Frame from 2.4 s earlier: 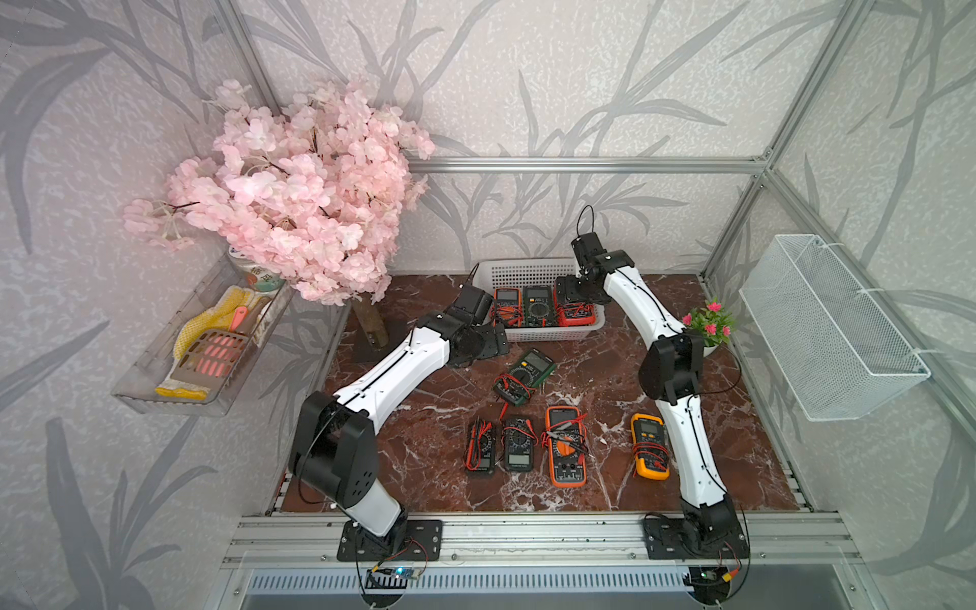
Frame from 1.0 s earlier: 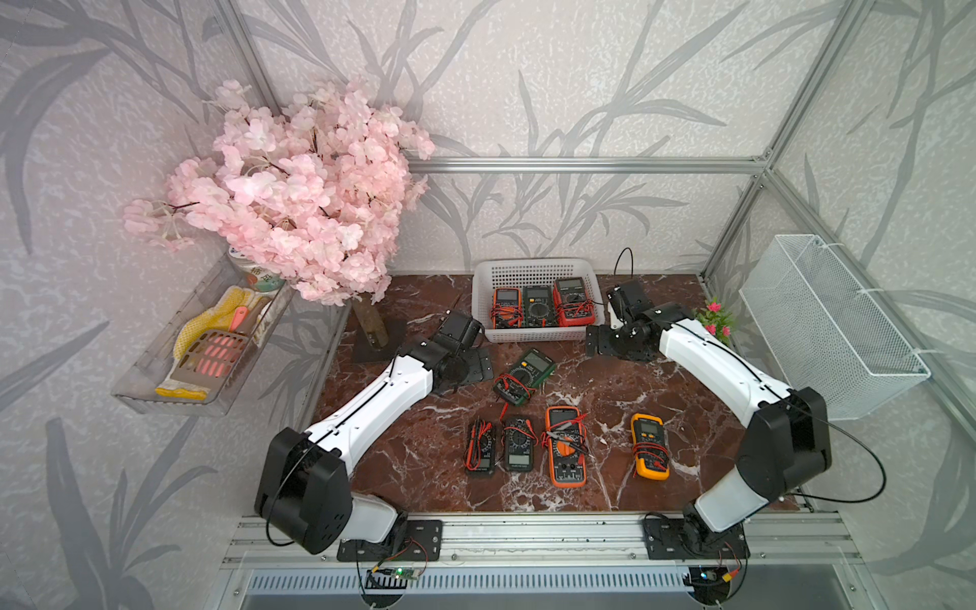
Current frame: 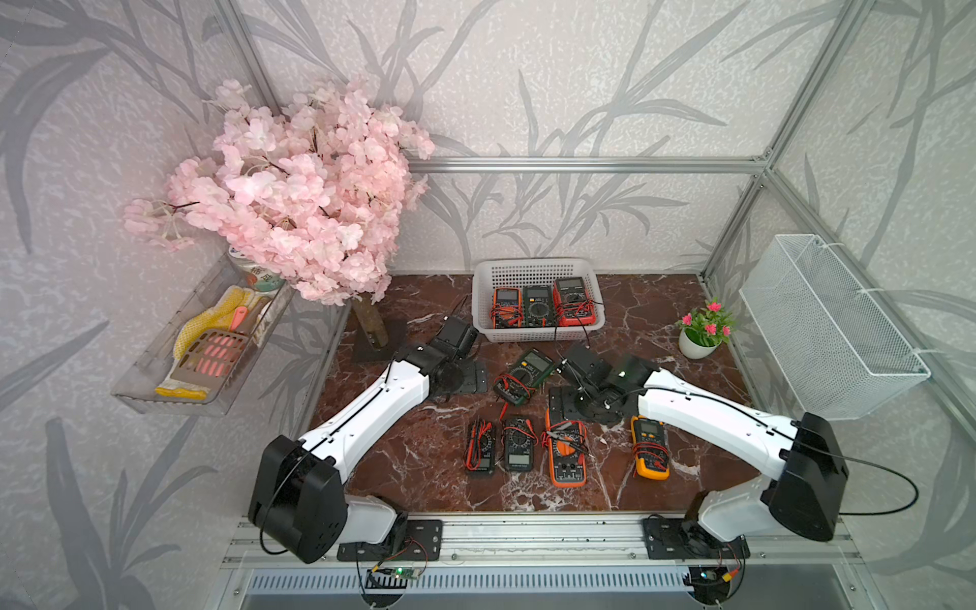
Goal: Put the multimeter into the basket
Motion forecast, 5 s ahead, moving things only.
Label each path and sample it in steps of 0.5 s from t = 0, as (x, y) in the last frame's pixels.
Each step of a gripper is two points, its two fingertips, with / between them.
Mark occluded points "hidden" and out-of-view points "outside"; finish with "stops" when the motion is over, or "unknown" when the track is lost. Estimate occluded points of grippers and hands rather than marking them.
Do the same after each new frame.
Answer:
orange multimeter: (566, 445) (566, 445) (566, 445) (566, 445) (566, 445) (566, 445) (584, 432) (573, 385) (553, 330) (542, 294) (542, 292)
robot's left gripper: (443, 387)/(482, 382) (439, 393)/(479, 388) (440, 393)/(479, 389) (440, 393)/(479, 389) (438, 393)/(477, 388) (438, 392)/(477, 387) (442, 386)/(480, 377) (452, 359)/(489, 349) (451, 346)/(486, 334) stops
robot's right gripper: (552, 411)/(592, 413) (554, 457)/(596, 456) (549, 464)/(590, 465) (548, 470)/(589, 471) (549, 462)/(589, 466) (549, 460)/(583, 462) (568, 448)/(603, 451) (565, 399)/(599, 401) (536, 342)/(567, 343) (523, 301)/(551, 303) (529, 301)/(557, 302)

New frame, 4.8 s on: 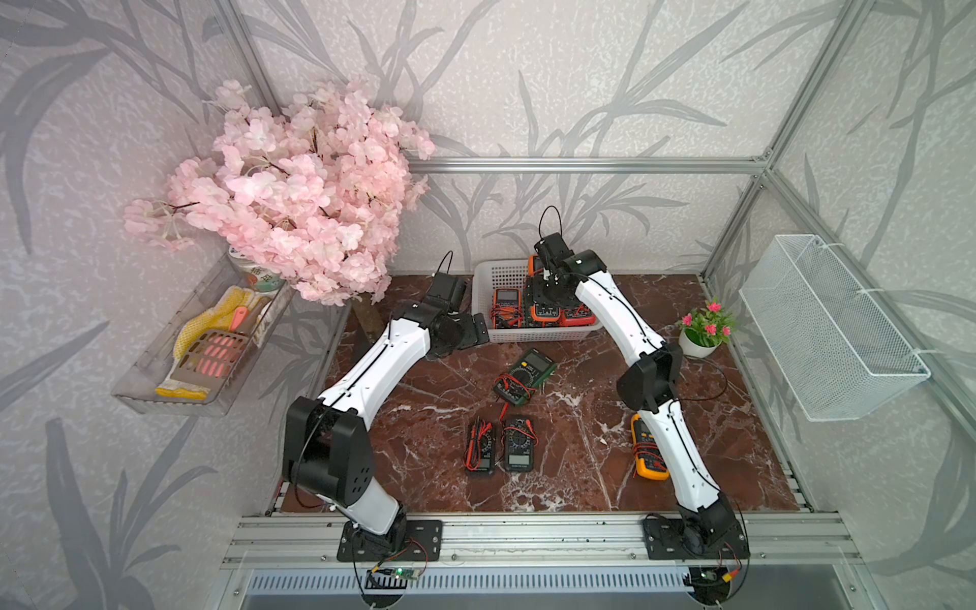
robot's left gripper: (450, 347)/(485, 335) (448, 351)/(484, 339) (448, 351)/(484, 339) (448, 350)/(485, 340) (471, 351)/(508, 349) (492, 362)/(528, 369) (505, 366)/(537, 379) (509, 364)/(540, 379) (511, 370)/(541, 385) (513, 373)/(543, 385) (517, 376)/(543, 387)
robot's right gripper: (528, 300)/(556, 302) (527, 303)/(554, 303) (524, 300)/(556, 300) (524, 292)/(557, 293) (537, 278)/(572, 282) (568, 326)/(603, 333) (583, 361)/(617, 369) (586, 369)/(620, 377) stops

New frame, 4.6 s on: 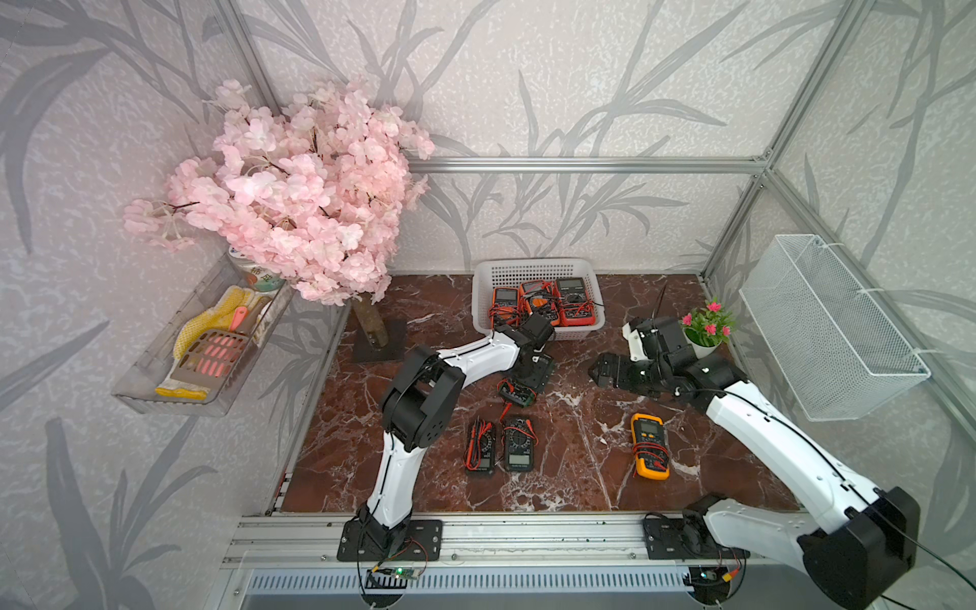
dark green multimeter: (528, 378) (529, 378) (531, 361) (533, 335) (526, 315) (514, 297) (510, 298) (505, 303) stops
robot's left gripper: (516, 374)/(542, 385) (518, 376)/(545, 387) (526, 362)/(555, 373) (521, 339)/(552, 346) (507, 290)/(539, 293) (496, 278)/(526, 279) (491, 289)/(520, 289) (490, 296)/(518, 295) (491, 293)/(524, 291) (490, 288)/(524, 285) (487, 323)/(525, 321)
robot's right gripper: (590, 371)/(624, 379) (590, 373)/(624, 381) (590, 360)/(623, 370) (586, 349)/(617, 361) (579, 339)/(608, 351) (568, 330)/(595, 342) (568, 336)/(596, 347) (567, 338)/(595, 350) (567, 339)/(595, 349) (564, 351)/(593, 359) (564, 372)/(597, 375)

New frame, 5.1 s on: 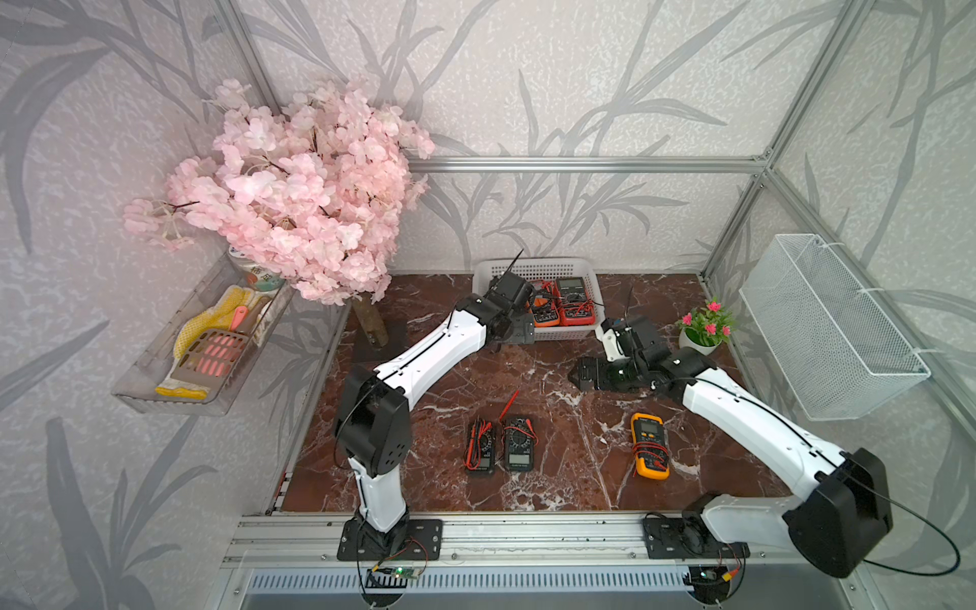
yellow multimeter: (650, 445) (650, 445) (650, 445) (649, 445) (646, 445) (643, 440) (632, 407) (616, 369) (599, 328) (587, 294) (583, 281)
robot's left gripper: (489, 333)/(527, 332) (502, 365)/(541, 368) (505, 375)/(545, 377) (509, 371)/(548, 372) (508, 369)/(547, 370) (488, 359)/(526, 349) (474, 350)/(510, 335) (475, 343)/(510, 328) (479, 337)/(515, 326) (477, 340)/(513, 331) (475, 343)/(511, 334)
robot's right gripper: (569, 377)/(602, 380) (618, 392)/(655, 403) (633, 413)/(672, 428) (630, 428)/(668, 444) (627, 431)/(657, 444) (626, 429)/(653, 442) (619, 397)/(644, 409) (600, 359)/(625, 369) (585, 319)/(609, 327) (574, 282)/(598, 286) (569, 277)/(593, 279)

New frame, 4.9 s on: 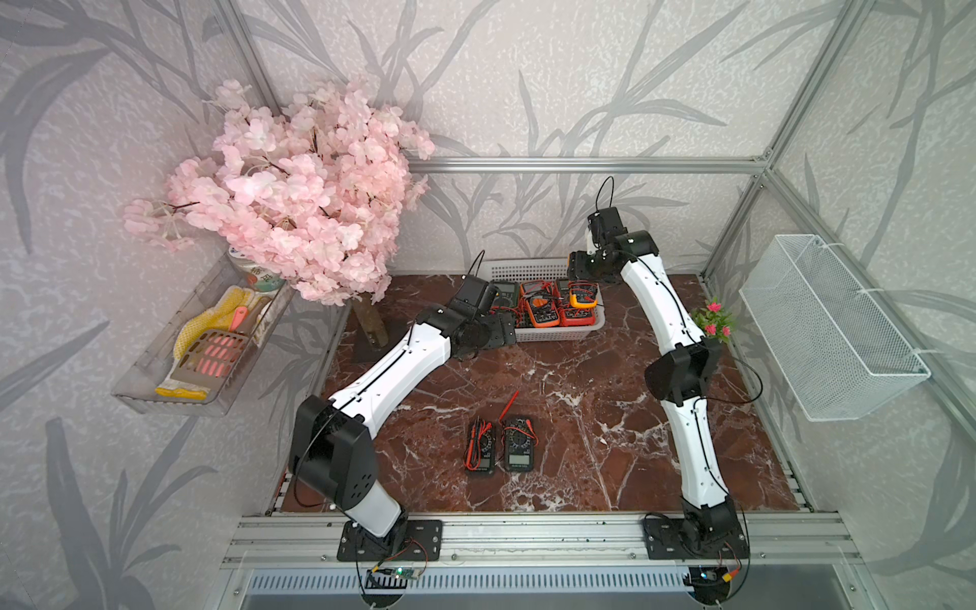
small black multimeter with gray screen: (518, 442) (518, 442) (518, 442) (518, 442) (518, 442) (518, 442) (518, 442) (519, 442) (523, 444) (525, 442) (534, 421)
robot's left gripper: (475, 342)/(512, 333) (475, 347)/(511, 338) (473, 350)/(509, 341) (470, 352)/(507, 343) (474, 370)/(512, 362) (484, 403)/(524, 399) (497, 420)/(537, 421) (506, 437)/(545, 441) (505, 446)/(544, 451) (510, 445)/(539, 450) (520, 421)/(549, 424)
robot's right gripper: (569, 273)/(593, 275) (569, 279)/(592, 281) (562, 281)/(591, 285) (561, 277)/(593, 281) (567, 261)/(600, 267) (571, 300)/(605, 306) (582, 342)/(615, 351) (588, 363)/(622, 371) (589, 366)/(624, 373) stops

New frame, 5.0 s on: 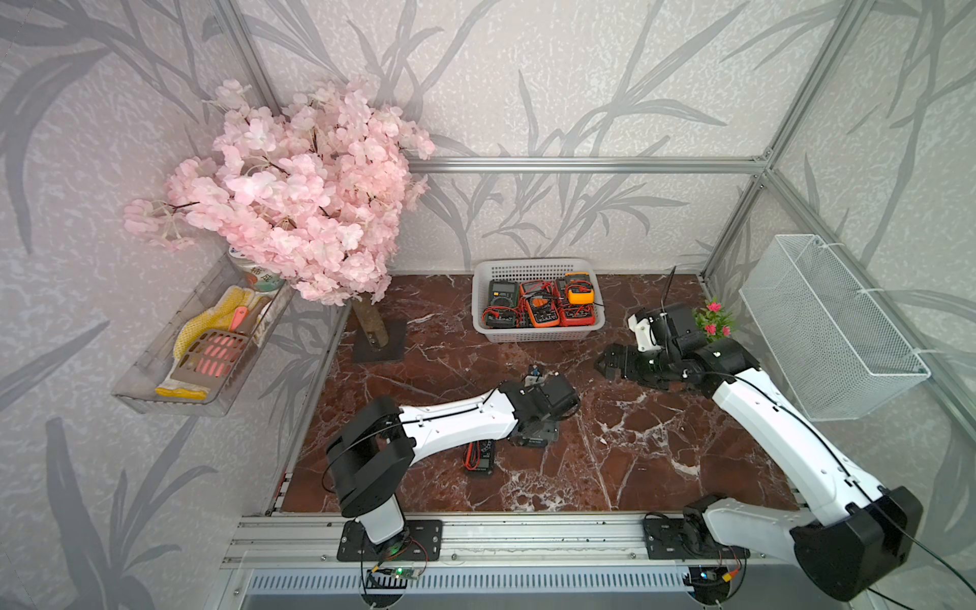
small black multimeter with gray screen: (534, 421) (527, 373) (524, 328) (531, 293) (538, 291) (541, 302) stops
robot's left gripper: (520, 421)/(549, 424) (512, 376)/(542, 375) (510, 324)/(538, 321) (517, 295)/(543, 291) (531, 297)/(555, 292) (529, 306)/(558, 299) (528, 305)/(560, 298) (521, 296)/(555, 290) (496, 323)/(534, 319) (473, 374)/(512, 371) (462, 422)/(502, 417)
robot's right gripper: (595, 366)/(630, 374) (594, 360)/(627, 369) (586, 348)/(616, 359) (581, 344)/(611, 355) (579, 346)/(609, 356) (579, 346)/(609, 356) (579, 346)/(609, 356) (581, 353)/(612, 362) (577, 363)/(608, 371) (566, 377)/(597, 379) (565, 386)/(596, 387)

